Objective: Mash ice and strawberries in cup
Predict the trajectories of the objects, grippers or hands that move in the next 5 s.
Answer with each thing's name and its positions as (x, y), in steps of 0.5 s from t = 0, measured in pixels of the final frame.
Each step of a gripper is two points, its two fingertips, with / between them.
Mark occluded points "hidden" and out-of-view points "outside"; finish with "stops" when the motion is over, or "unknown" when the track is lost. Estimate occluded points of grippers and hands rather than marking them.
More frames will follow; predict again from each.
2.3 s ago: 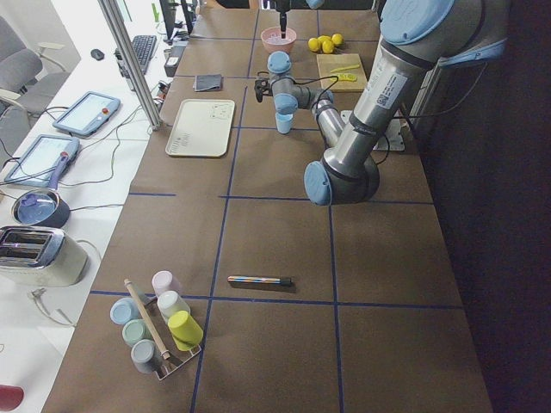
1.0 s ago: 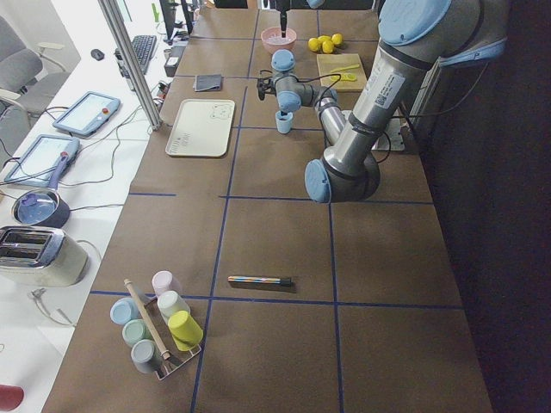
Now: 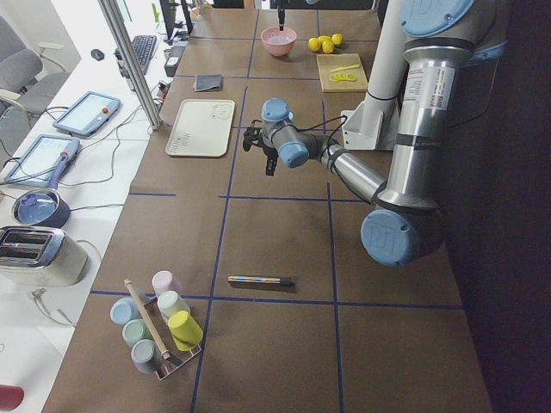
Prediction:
steel muddler with black tip: (260, 281) (260, 281) (260, 281) (260, 281) (260, 281) (260, 281) (260, 281) (260, 274) (259, 237) (259, 199) (265, 150)
robot's left gripper: (271, 177)/(275, 163) (261, 242)/(268, 227) (251, 274)/(256, 257) (247, 282)/(250, 264) (248, 289)/(251, 270) (248, 288)/(251, 269) (250, 289)/(253, 272) (251, 288)/(253, 274) (246, 271)/(248, 263) (242, 209)/(245, 202) (265, 139)/(270, 135)
robot's right gripper: (282, 34)/(281, 27) (279, 28)/(278, 21) (278, 26)/(277, 19) stops

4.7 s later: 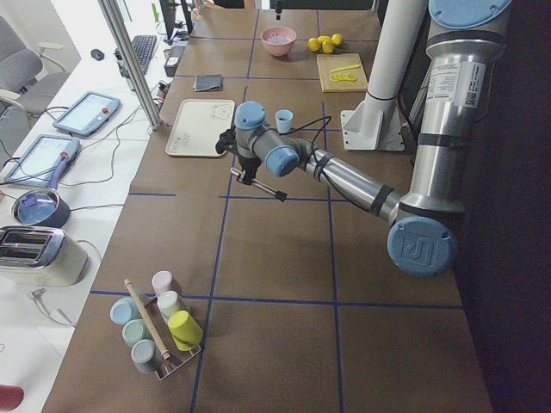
steel muddler with black tip: (258, 184) (269, 127) (276, 85) (273, 83) (277, 89) (280, 95) (282, 97) (283, 96) (280, 94) (270, 90) (260, 102)
robot's left gripper: (250, 180)/(254, 174) (271, 113)/(277, 109) (269, 76)/(275, 74) (268, 78)/(274, 76) (275, 82)/(280, 79) (276, 87)/(282, 85) (276, 95)/(282, 93) (278, 95)/(284, 93) (279, 84)/(284, 82) (270, 83)/(275, 81) (255, 91)/(261, 88)

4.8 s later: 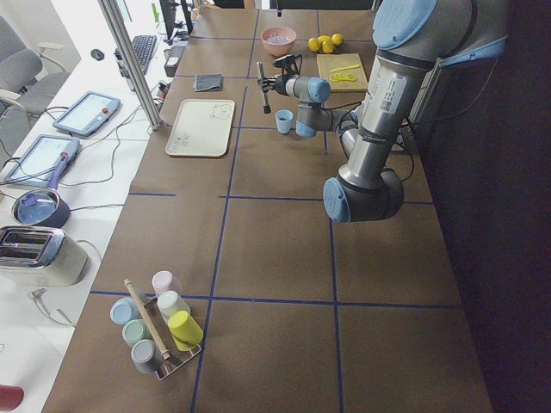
steel muddler with black tip: (263, 88) (253, 135) (243, 182) (236, 225) (246, 245) (257, 264) (264, 278) stops
robot's left gripper: (259, 84)/(264, 81) (243, 123)/(248, 121) (222, 182)/(227, 178) (229, 231)/(231, 225) (250, 268)/(251, 261) (255, 280)/(256, 273) (255, 284)/(256, 277) (254, 286)/(255, 279) stops

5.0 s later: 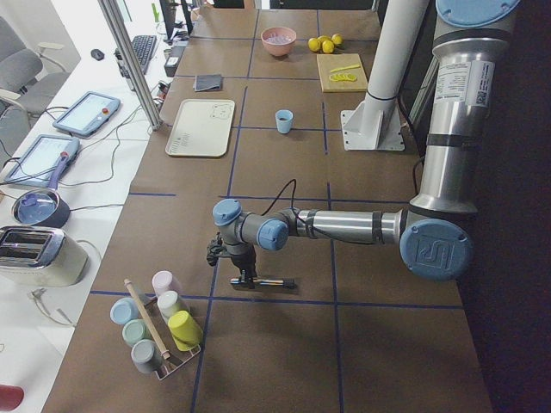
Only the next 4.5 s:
robot's left gripper: (253, 288)/(255, 279) (250, 288)/(254, 267) (247, 266)/(253, 242) (247, 281)/(253, 252) (250, 300)/(255, 269) (258, 305)/(262, 274) (261, 308)/(264, 277) stops

